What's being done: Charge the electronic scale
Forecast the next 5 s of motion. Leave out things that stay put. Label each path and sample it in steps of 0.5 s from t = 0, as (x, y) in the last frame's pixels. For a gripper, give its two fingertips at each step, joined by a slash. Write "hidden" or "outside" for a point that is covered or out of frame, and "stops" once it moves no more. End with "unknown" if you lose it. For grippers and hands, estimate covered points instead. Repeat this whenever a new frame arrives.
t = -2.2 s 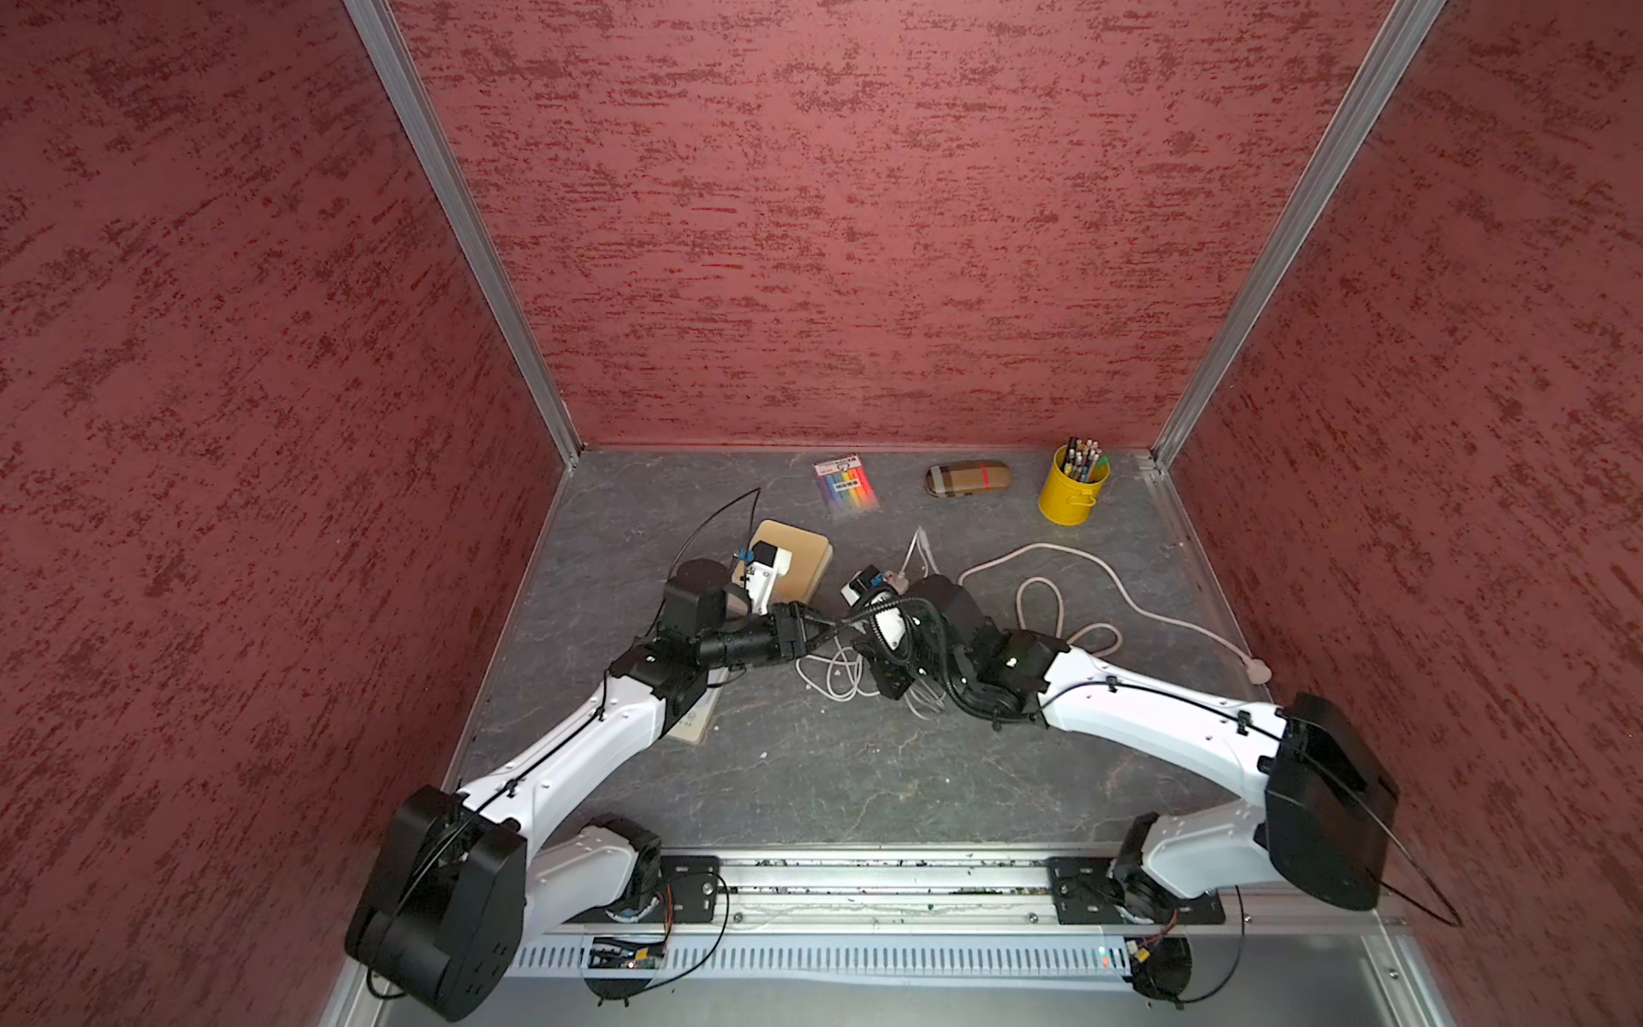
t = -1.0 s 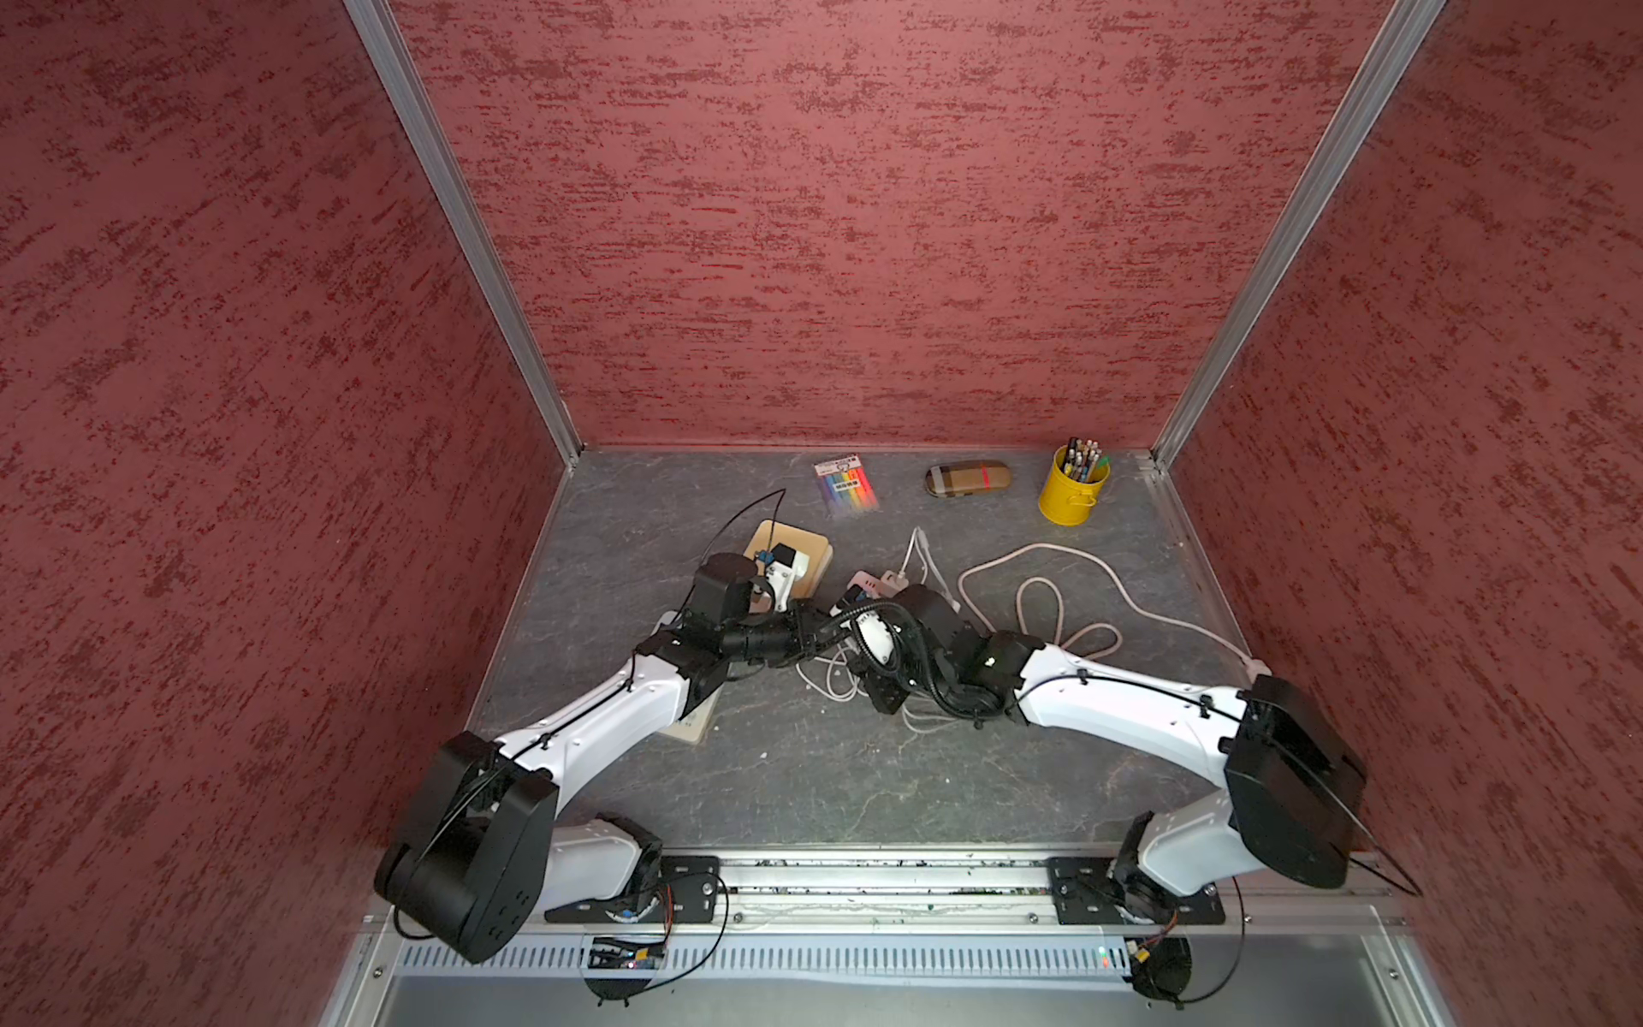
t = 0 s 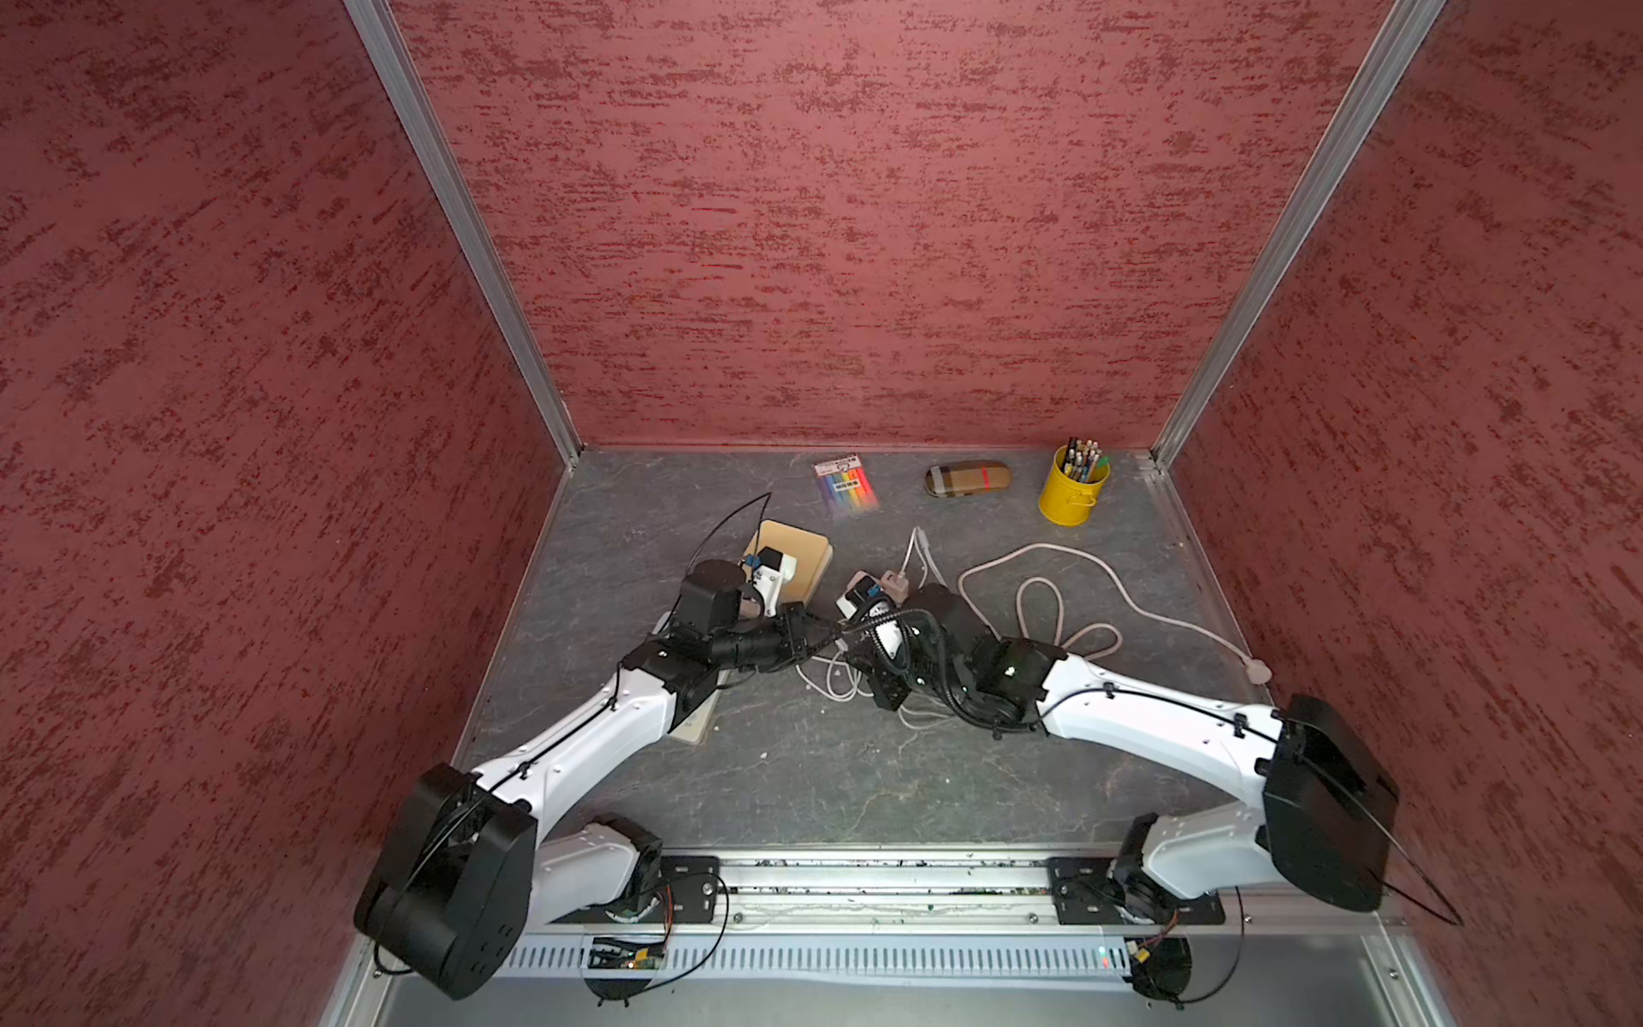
white scale with blue-grey top: (675, 678) (675, 678) (675, 678) (675, 678) (675, 678) (688, 678) (698, 680) (710, 680) (722, 679) stops
robot's left gripper: (841, 631)/(841, 631) (713, 593)/(735, 579) (643, 654)/(662, 632) (672, 670)/(688, 649) (620, 640)/(642, 618) (643, 679)/(665, 656) (655, 681)/(677, 659) (661, 684)/(680, 664) (674, 681)/(693, 663) (701, 700)/(720, 683) (694, 688)/(715, 668)
robot's right gripper: (845, 657)/(845, 657) (806, 669)/(806, 669) (749, 727)/(749, 727) (759, 733)/(759, 732) (762, 730)/(762, 730) (760, 729)/(761, 729) (759, 733)/(760, 732) (761, 733)/(761, 733) (771, 734)/(772, 734) (778, 733)/(778, 732) (792, 738)/(792, 737)

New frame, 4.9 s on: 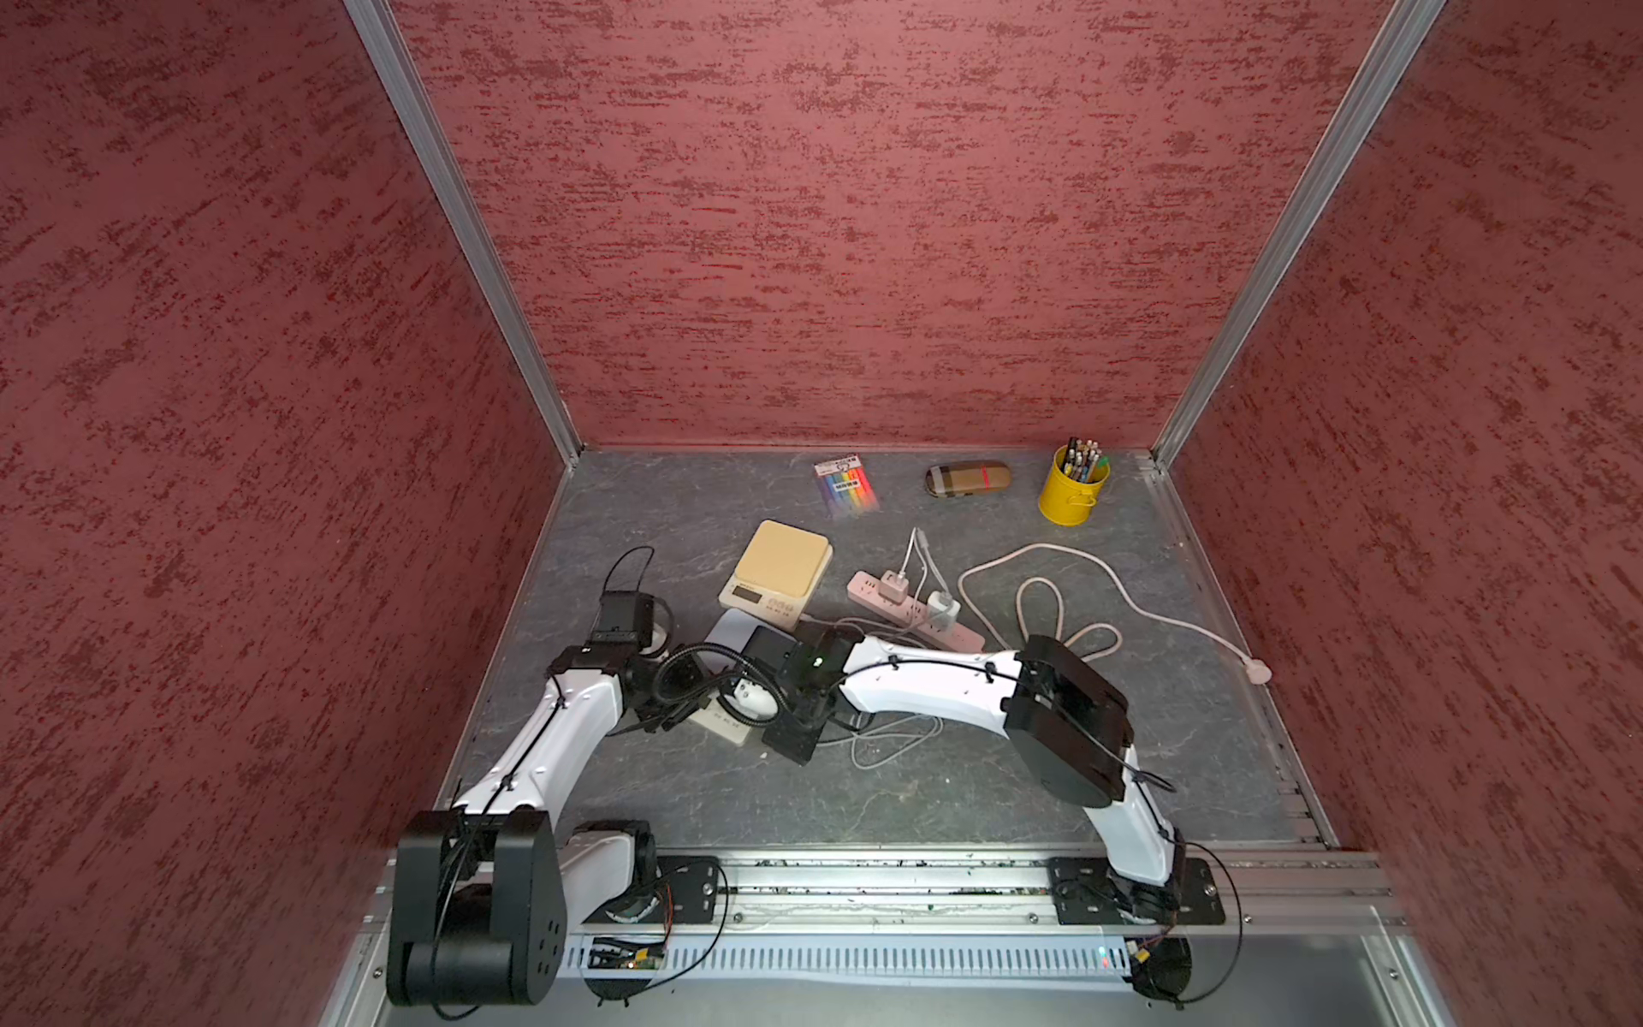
robot's left gripper: (698, 704)/(719, 684) (675, 681)/(696, 659) (686, 688)/(706, 667) (692, 688)/(713, 669) (694, 689)/(715, 669) (696, 687)/(717, 668) stops

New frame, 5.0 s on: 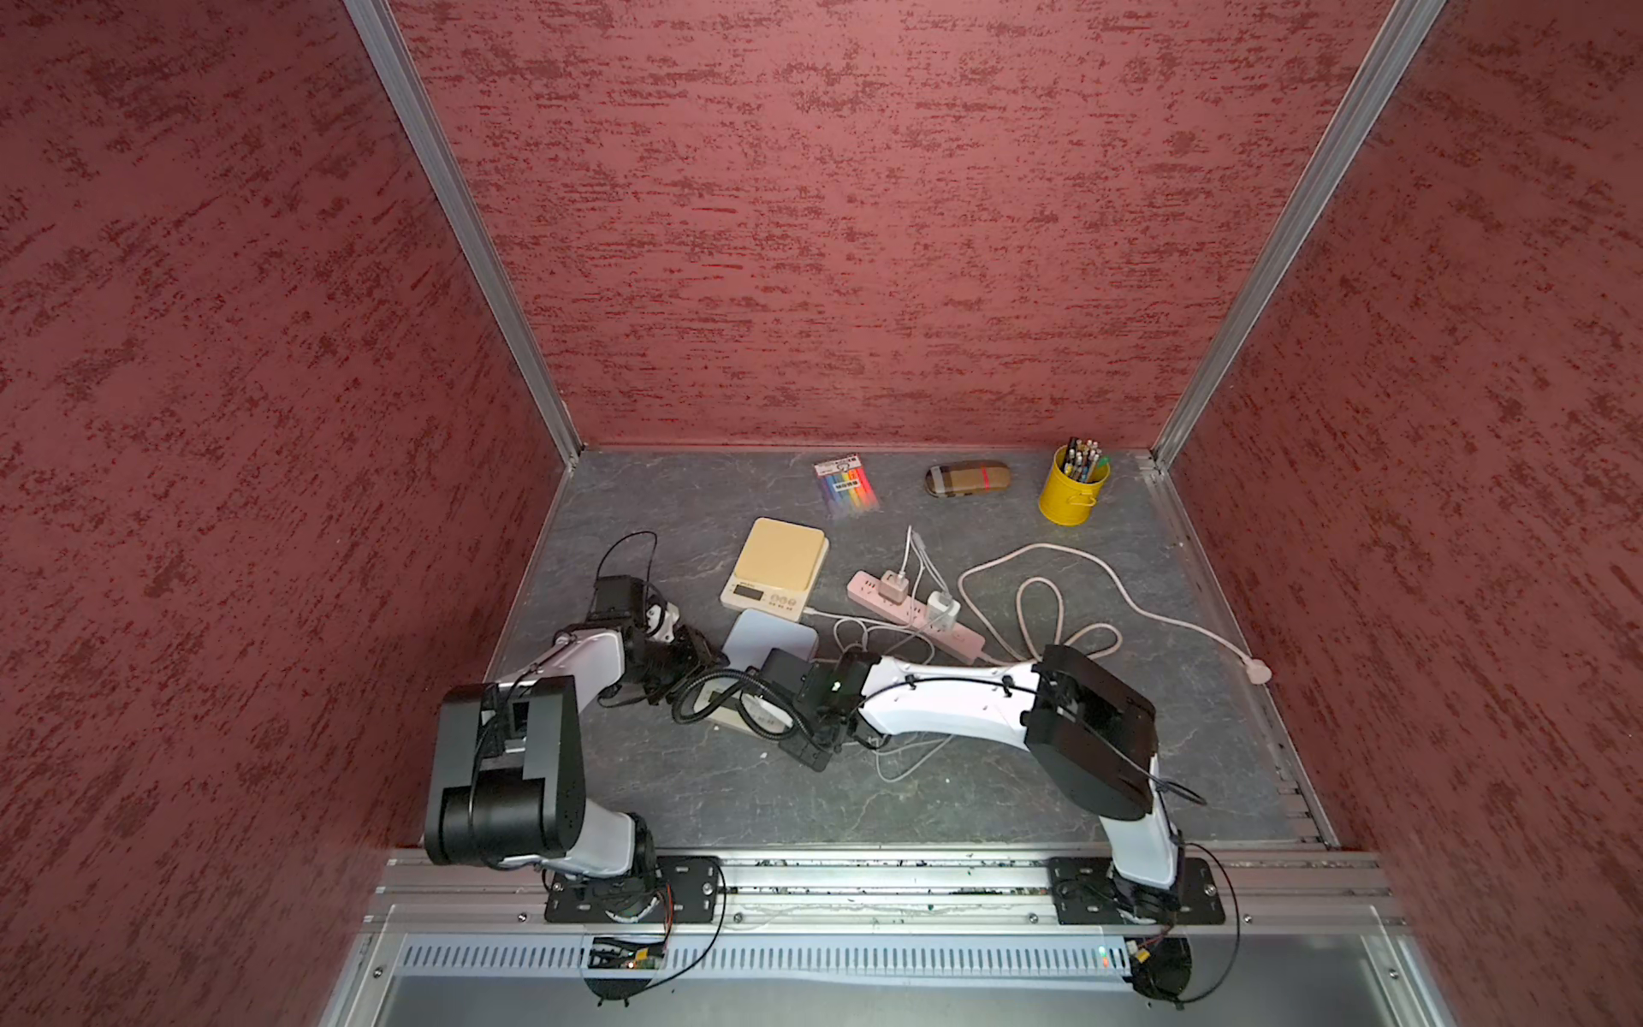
robot's left gripper: (709, 682)/(728, 665) (714, 681)/(733, 665) (717, 684)/(736, 668) (717, 684)/(736, 669) (720, 683)/(739, 669) (723, 682)/(741, 668) (718, 694)/(740, 676) (696, 677)/(726, 656) (662, 583)/(719, 570) (631, 611)/(691, 606) (659, 580)/(715, 583)
robot's right gripper: (804, 734)/(804, 733) (805, 734)/(806, 734) (808, 737)/(808, 736) (808, 738)/(808, 738) (806, 742)/(807, 741) (808, 742)/(808, 742) (798, 744)/(812, 720) (812, 687)/(838, 653) (995, 563)/(1072, 552) (1074, 606)/(1144, 617) (1092, 581)/(1160, 595)

